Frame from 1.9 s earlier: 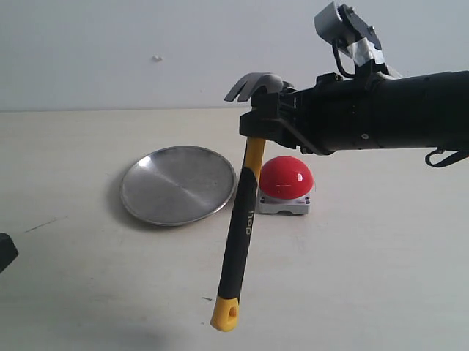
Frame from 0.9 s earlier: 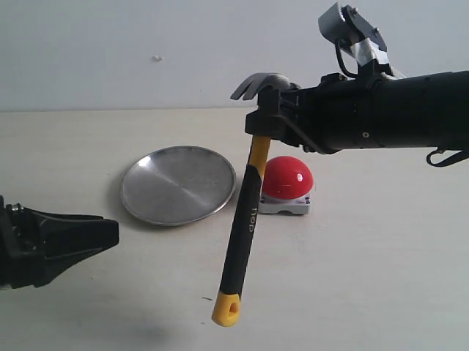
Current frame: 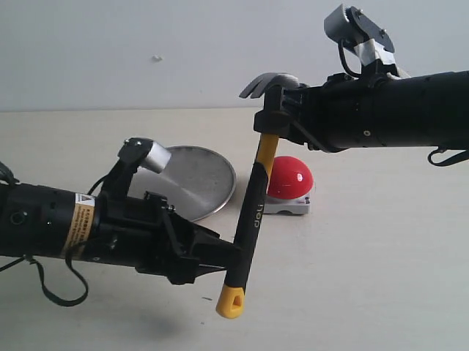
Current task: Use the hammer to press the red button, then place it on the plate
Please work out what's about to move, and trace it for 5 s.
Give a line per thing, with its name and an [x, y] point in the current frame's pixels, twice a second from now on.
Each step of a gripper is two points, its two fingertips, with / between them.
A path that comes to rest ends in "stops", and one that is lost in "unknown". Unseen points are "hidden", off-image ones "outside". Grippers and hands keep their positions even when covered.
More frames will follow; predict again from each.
black and yellow claw hammer: [255, 195] [254, 195] [254, 195] [254, 195] [254, 195] [252, 193] [251, 192] [251, 192] [251, 192] [253, 197] [263, 216]
left gripper: [240, 257]/[218, 238] [260, 244]/[239, 225] [259, 259]/[237, 240] [264, 255]/[241, 235] [270, 250]/[245, 232] [274, 251]/[249, 233] [274, 248]/[252, 235] [273, 248]/[254, 237] [273, 249]/[257, 241] [272, 252]/[257, 244] [268, 256]/[254, 246]
right gripper: [255, 122]/[266, 100] [255, 121]/[266, 99] [255, 121]/[266, 99] [255, 121]/[266, 99] [255, 121]/[266, 99] [255, 121]/[266, 99] [255, 121]/[266, 99] [255, 122]/[266, 100] [254, 122]/[265, 100] [256, 123]/[268, 101] [269, 126]/[281, 102]

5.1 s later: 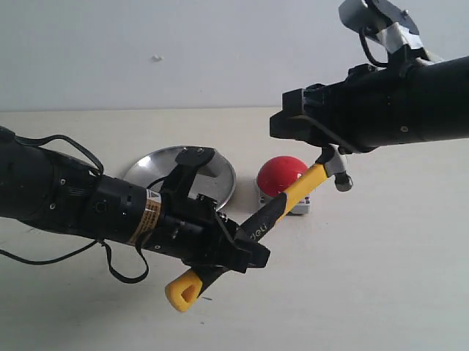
black and yellow claw hammer: [265, 219] [269, 193] [273, 165] [258, 159] [231, 137] [233, 156] [235, 175] [243, 181] [260, 189] [275, 187] [288, 184]
left gripper: [267, 257]/[253, 246] [270, 234]/[256, 225] [272, 211]/[258, 203] [258, 203]/[246, 196] [236, 181]/[225, 175] [259, 208]/[238, 192] [281, 234]/[250, 209] [305, 219]/[267, 204] [332, 207]/[292, 199] [352, 208]/[305, 200] [369, 212]/[315, 203]

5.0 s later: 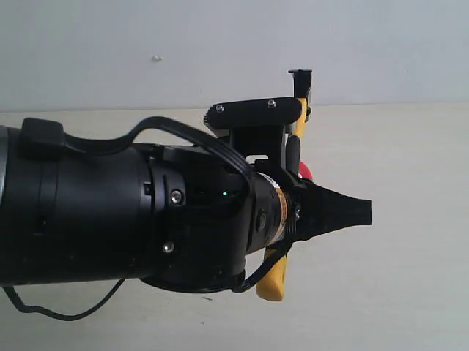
black and yellow claw hammer: [288, 184] [277, 198] [292, 205] [282, 227] [287, 165] [281, 124] [273, 162] [269, 161] [272, 164] [285, 190] [243, 111]
left gripper: [369, 212]/[315, 203] [355, 224]/[306, 215] [377, 238]/[322, 225] [362, 261]/[311, 246] [373, 202]/[314, 185] [371, 165]/[306, 148] [355, 198]/[298, 180] [347, 198]/[293, 181] [347, 202]/[295, 185] [344, 203]/[306, 206] [283, 101]/[271, 134]

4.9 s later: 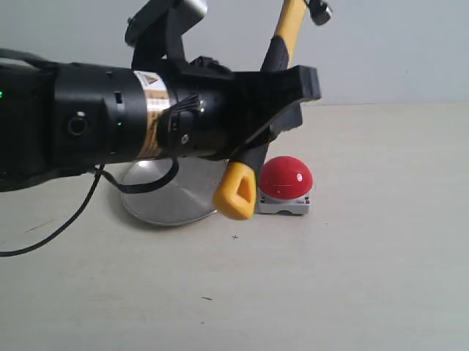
black and yellow claw hammer: [268, 92] [180, 140] [160, 141] [158, 160] [163, 164] [165, 168] [165, 171] [167, 175] [169, 178] [177, 172] [177, 174]
left gripper: [317, 83]/[299, 117] [196, 131]/[205, 159] [165, 131]/[185, 155] [164, 141]/[182, 169] [168, 142]/[186, 171] [170, 144]/[187, 175] [171, 147]/[188, 179] [173, 150]/[190, 182] [175, 154]/[192, 186] [179, 150]/[202, 176] [174, 165]/[194, 178]

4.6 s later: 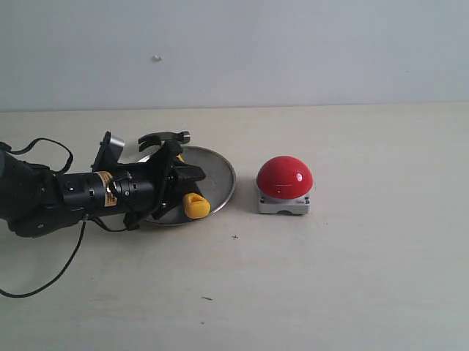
black and yellow claw hammer: [178, 171] [176, 175] [174, 179] [172, 184] stops
left gripper: [180, 149]/[204, 174] [172, 169]/[192, 179] [164, 190]/[180, 184] [156, 210]/[168, 189] [101, 165]/[103, 145] [46, 121]/[39, 100] outside outside outside outside outside

